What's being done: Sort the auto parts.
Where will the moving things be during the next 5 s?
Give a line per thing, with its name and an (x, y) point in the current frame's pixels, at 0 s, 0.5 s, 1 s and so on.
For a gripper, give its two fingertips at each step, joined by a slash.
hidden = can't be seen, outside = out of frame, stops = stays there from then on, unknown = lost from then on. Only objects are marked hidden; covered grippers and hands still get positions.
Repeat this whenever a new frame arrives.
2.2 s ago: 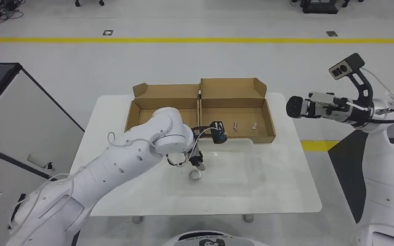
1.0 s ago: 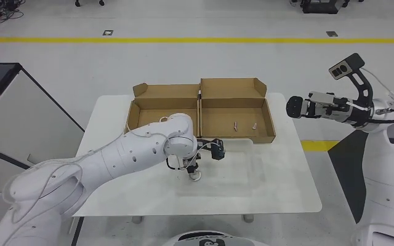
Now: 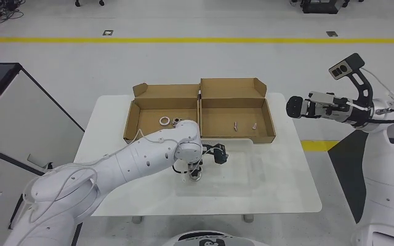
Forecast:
silver metal ring: (195, 175) (195, 176) (199, 174) (204, 171) (219, 158) (215, 145) (209, 120) (196, 97) (171, 82) (124, 54) (123, 57)
robot's left gripper: (195, 163)/(196, 177) (195, 165)/(196, 177) (199, 170)/(199, 170) (204, 165)/(204, 165) (218, 154)/(218, 154) (218, 140)/(218, 140) (216, 116)/(216, 116) (208, 92)/(208, 92) (201, 84)/(200, 85) (129, 38)/(128, 38) (161, 60)/(160, 60)

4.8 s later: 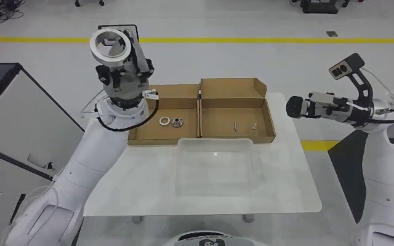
silver metal ring: (110, 47) (141, 72) (152, 82) (158, 87) (140, 80) (168, 77) (203, 84) (200, 87) (188, 90) (183, 93) hidden
robot's left gripper: (130, 42)/(129, 42) (179, 76)/(178, 76) (130, 63)/(129, 63) (188, 88)/(188, 88) (156, 75)/(155, 75) (177, 72)/(176, 72) (215, 83)/(215, 83) (200, 88)/(200, 88) (188, 86)/(188, 86) (169, 95)/(169, 95) (152, 104)/(152, 104)

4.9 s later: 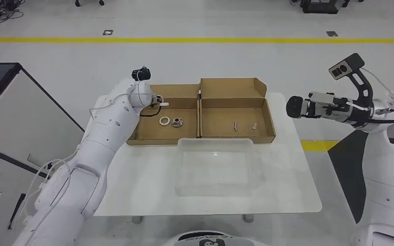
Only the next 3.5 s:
robot's left gripper: (154, 101)/(154, 101) (144, 111)/(144, 111) (144, 119)/(144, 119) (135, 121)/(156, 120) (153, 99)/(181, 102) (167, 99)/(184, 114) (169, 101)/(177, 130) (169, 101)/(177, 130)

